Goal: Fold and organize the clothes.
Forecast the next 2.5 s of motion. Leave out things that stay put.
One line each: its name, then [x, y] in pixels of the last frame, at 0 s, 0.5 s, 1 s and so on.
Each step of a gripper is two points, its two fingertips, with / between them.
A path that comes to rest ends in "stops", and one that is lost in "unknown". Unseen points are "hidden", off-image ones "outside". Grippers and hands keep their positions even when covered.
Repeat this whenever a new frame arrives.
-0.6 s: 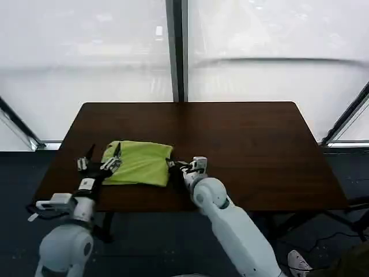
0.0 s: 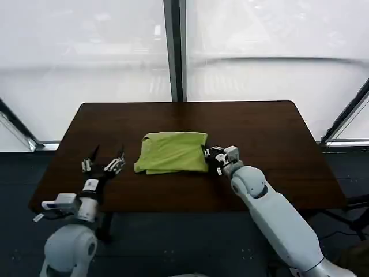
left gripper: [99, 145]/[123, 145] [98, 145]/[123, 146] [94, 163]/[121, 163] [89, 183]/[117, 184] [87, 189]/[114, 191] [87, 189]/[114, 190]
right gripper: [201, 145]/[202, 144] [206, 144]/[223, 135] [235, 161]/[261, 155] [255, 185]/[284, 182] [254, 194]/[284, 192] [252, 196]/[280, 193]

